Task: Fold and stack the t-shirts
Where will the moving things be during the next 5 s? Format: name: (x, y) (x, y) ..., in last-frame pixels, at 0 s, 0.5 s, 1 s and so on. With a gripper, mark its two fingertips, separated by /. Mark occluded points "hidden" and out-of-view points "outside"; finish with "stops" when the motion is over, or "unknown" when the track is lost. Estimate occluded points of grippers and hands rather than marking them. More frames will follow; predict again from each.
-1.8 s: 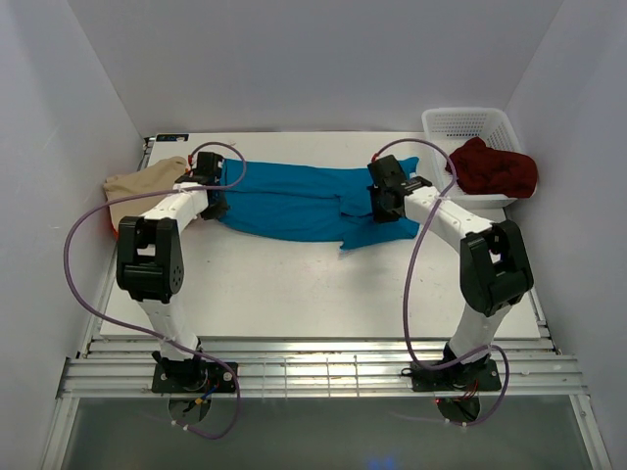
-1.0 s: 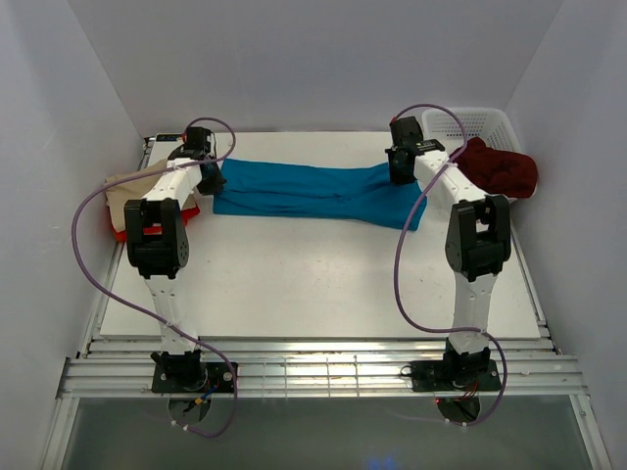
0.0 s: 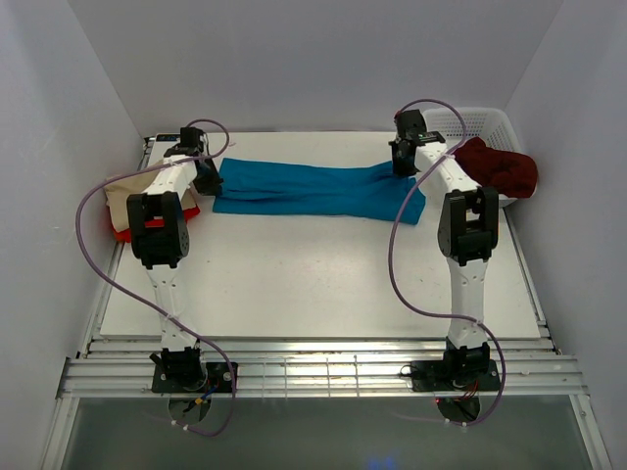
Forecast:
blue t-shirt: (320, 190) (320, 189) (320, 189) (320, 189) (319, 188) (316, 193) (310, 211) (305, 228) stops
robot's left gripper: (220, 194)/(220, 194) (206, 171)/(216, 166) (248, 160)/(248, 160) (250, 194)/(250, 194) (250, 196)/(250, 196) (252, 217)/(252, 217) (273, 256)/(273, 256) (277, 296)/(277, 296) (297, 222)/(297, 222) (284, 252)/(284, 252) (280, 245)/(280, 245)
robot's right gripper: (402, 176)/(403, 176) (403, 169)/(420, 168) (406, 169)/(410, 168) (398, 208)/(398, 208) (398, 213)/(398, 213) (399, 191)/(399, 191) (387, 183)/(387, 183) (376, 176)/(377, 176) (387, 147)/(393, 147) (386, 195)/(387, 195) (377, 213)/(377, 213)

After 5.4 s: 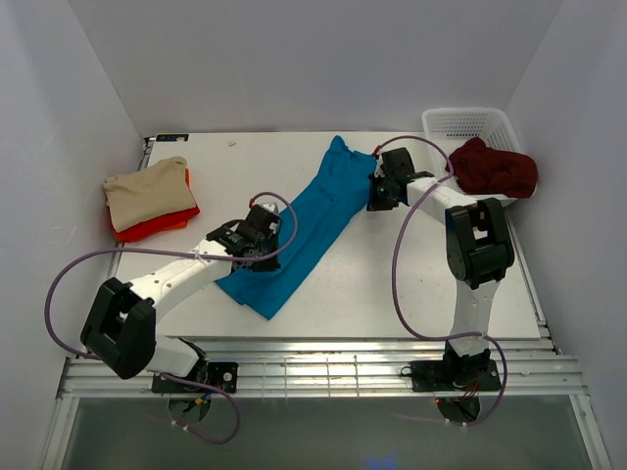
blue t-shirt: (305, 228) (305, 228) (305, 227) (305, 227) (306, 225) (310, 227) (317, 229) (324, 231) stops
robot's left gripper: (276, 267)/(276, 267) (270, 294)/(270, 294) (272, 308)/(272, 308) (280, 313)/(280, 313) (305, 311)/(305, 311) (325, 313)/(325, 313) (337, 323)/(337, 323) (355, 309)/(355, 309) (365, 237)/(376, 240) (295, 278)/(307, 281) (278, 297)/(290, 299)
robot's right gripper: (369, 208)/(369, 208) (364, 189)/(365, 189) (363, 191)/(363, 191) (360, 187)/(360, 187) (349, 182)/(349, 182) (342, 180)/(344, 180) (345, 179)/(348, 179) (360, 175)/(365, 174) (372, 157)/(390, 153) (363, 265)/(380, 262) (358, 300)/(374, 297)

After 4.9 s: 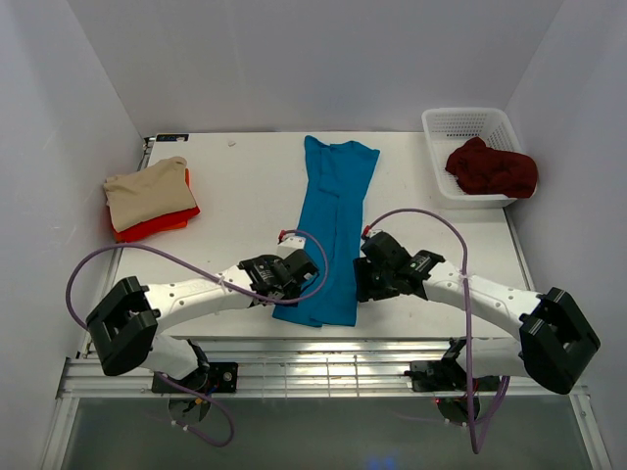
blue t-shirt: (328, 232) (328, 232) (328, 232) (328, 232) (328, 232) (328, 232) (328, 232) (330, 231) (332, 222) (333, 213) (334, 204)
robot's left gripper: (279, 294)/(291, 297) (271, 314)/(283, 316) (271, 318)/(283, 320) (278, 312)/(289, 314) (275, 316)/(286, 318) (273, 316)/(284, 317) (281, 315)/(282, 315) (283, 314)/(283, 314) (299, 291)/(299, 291) (302, 256)/(302, 256) (316, 224)/(316, 224)
robot's right gripper: (357, 296)/(374, 293) (355, 309)/(371, 306) (352, 317)/(367, 313) (347, 319)/(361, 314) (344, 320)/(358, 315) (339, 320)/(352, 315) (343, 318)/(347, 316) (347, 315)/(347, 315) (340, 287)/(340, 287) (350, 264)/(350, 264) (352, 225)/(352, 225)

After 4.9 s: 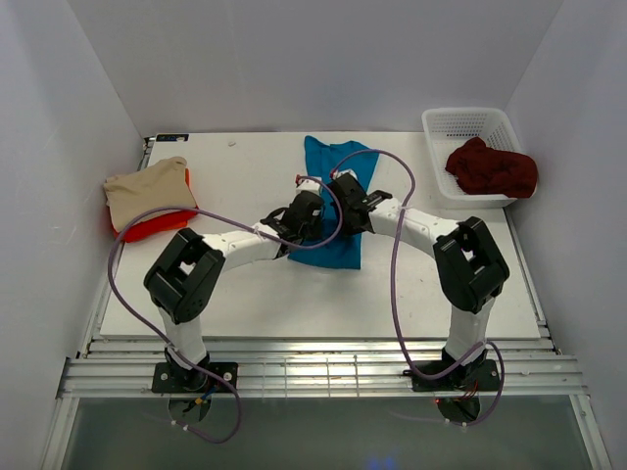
blue t-shirt: (334, 206) (334, 197) (336, 191) (336, 189) (336, 188) (336, 188) (337, 188) (338, 188) (339, 198) (340, 216) (340, 217)
robot's left gripper: (316, 228)/(316, 228) (311, 200)/(311, 200) (317, 197)/(317, 197) (310, 145)/(322, 146) (306, 217)/(306, 217) (314, 229)/(314, 229) (313, 238)/(313, 238) (308, 235)/(308, 235) (307, 245)/(307, 245) (301, 280)/(301, 280) (328, 243)/(328, 243)
robot's right gripper: (351, 229)/(351, 229) (362, 201)/(362, 201) (363, 198)/(365, 198) (370, 173)/(384, 169) (357, 211)/(357, 211) (354, 234)/(355, 234) (357, 237)/(357, 237) (365, 236)/(365, 236) (367, 242)/(367, 242) (368, 272)/(369, 272) (353, 227)/(355, 227)

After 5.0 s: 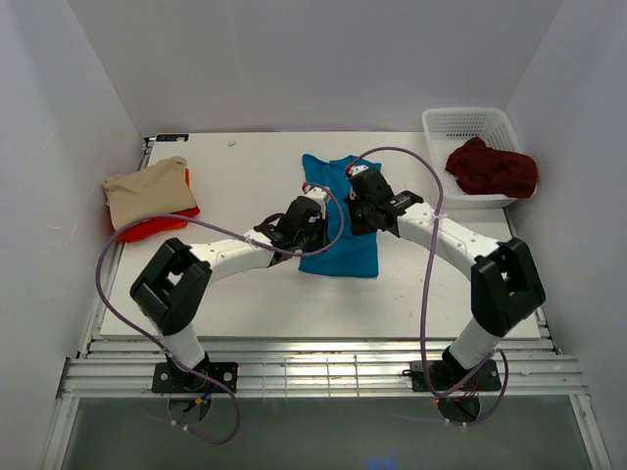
robot's left gripper: (329, 242)/(329, 242) (337, 244)/(337, 244) (329, 257)/(329, 257) (324, 251)/(327, 251) (295, 267)/(307, 268) (291, 270)/(302, 271) (293, 268)/(305, 269) (295, 268)/(304, 269) (304, 267)/(305, 267) (299, 270)/(299, 270) (310, 240)/(310, 240)
robot's right gripper: (353, 229)/(354, 228) (363, 229)/(363, 229) (370, 213)/(371, 213) (373, 196)/(387, 194) (365, 271)/(382, 269) (362, 268)/(378, 266) (360, 276)/(375, 275) (361, 279)/(374, 277) (365, 280)/(369, 279) (370, 271)/(370, 271) (363, 237)/(364, 237)

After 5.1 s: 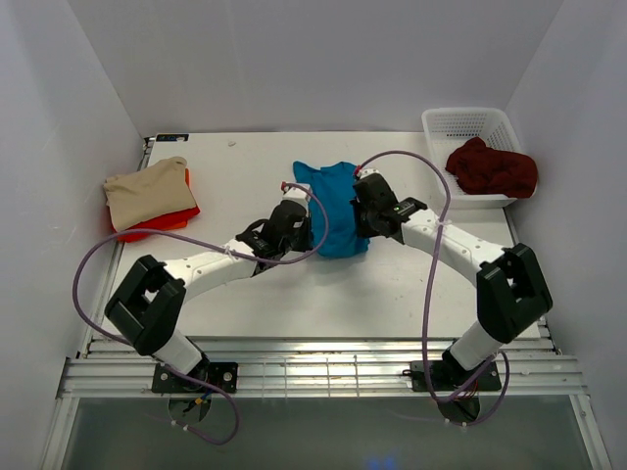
blue t-shirt: (335, 210) (333, 194) (334, 180) (335, 170) (332, 166) (332, 167) (331, 170) (332, 192) (336, 215) (339, 227) (340, 229)
robot's left gripper: (311, 235)/(311, 235) (310, 200)/(310, 200) (299, 187)/(299, 187) (304, 144)/(308, 143) (269, 146)/(287, 141) (298, 165)/(314, 159) (291, 176)/(308, 171) (286, 183)/(304, 179) (290, 206)/(306, 201) (301, 213)/(316, 209) (324, 228)/(337, 224)
robot's right gripper: (361, 229)/(361, 229) (357, 185)/(357, 185) (364, 175)/(364, 175) (364, 139)/(374, 139) (365, 148)/(384, 147) (354, 143)/(354, 143) (339, 174)/(339, 174) (342, 202)/(342, 202) (343, 229)/(343, 229) (348, 237)/(349, 237) (348, 236)/(348, 236)

